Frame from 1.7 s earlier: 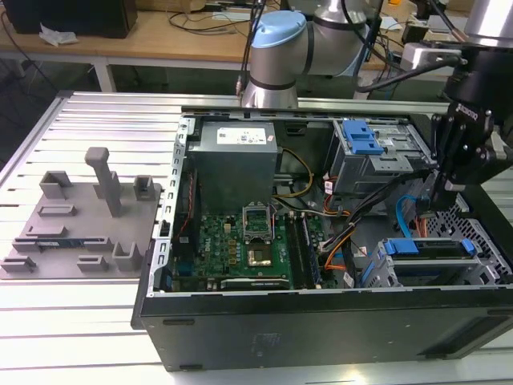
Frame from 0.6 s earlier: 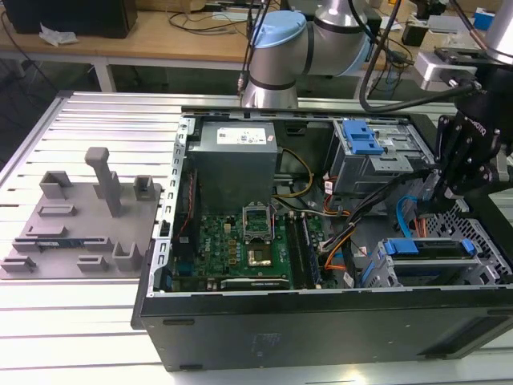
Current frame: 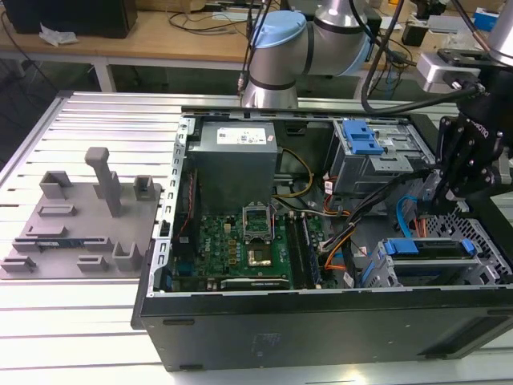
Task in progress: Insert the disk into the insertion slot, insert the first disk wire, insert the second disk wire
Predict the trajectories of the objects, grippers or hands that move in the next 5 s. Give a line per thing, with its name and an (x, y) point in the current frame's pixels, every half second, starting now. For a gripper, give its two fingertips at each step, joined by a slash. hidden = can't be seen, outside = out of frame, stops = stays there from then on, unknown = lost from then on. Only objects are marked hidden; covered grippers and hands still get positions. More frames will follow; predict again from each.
red and orange power cable with black plug: (426, 217) (426, 217) (427, 217) (427, 217) (429, 218) (431, 219) (433, 219) (435, 220) (436, 221) (437, 224) (438, 225)
gripper: (442, 205)/(444, 208) (442, 205)/(444, 208) (445, 205)/(447, 209) (445, 205)/(447, 209) (445, 205)/(447, 209) (446, 206)/(448, 209) (447, 208)/(449, 212) (449, 212)/(451, 216) (451, 216)/(454, 220) (454, 220)/(456, 224) (454, 220)/(457, 224)

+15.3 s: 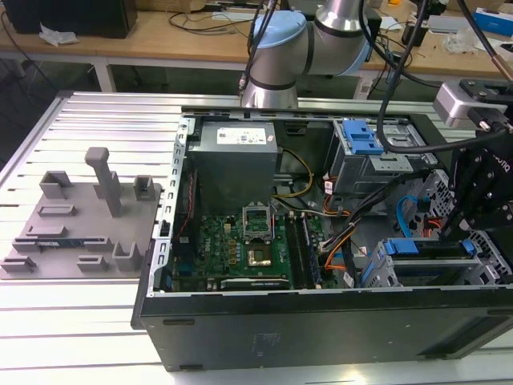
gripper: (454, 231)/(456, 235) (453, 232)/(455, 236) (453, 233)/(455, 237) (453, 234)/(455, 239) (451, 236)/(453, 241) (451, 237)/(453, 241) (453, 227)/(460, 240) (462, 215)/(469, 229) stops

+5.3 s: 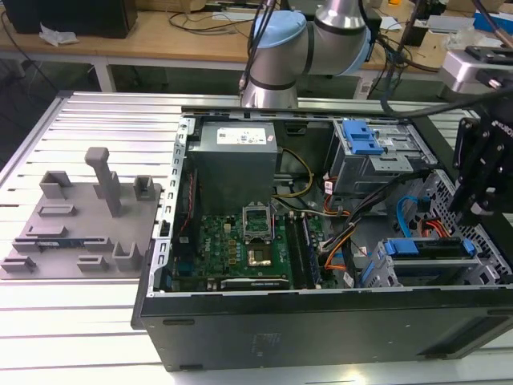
gripper: (459, 211)/(467, 223) (454, 203)/(462, 213) (444, 195)/(452, 205) (434, 192)/(441, 201) (428, 192)/(436, 201) (427, 195)/(435, 203) (426, 197)/(434, 206) (423, 199)/(432, 208) stops

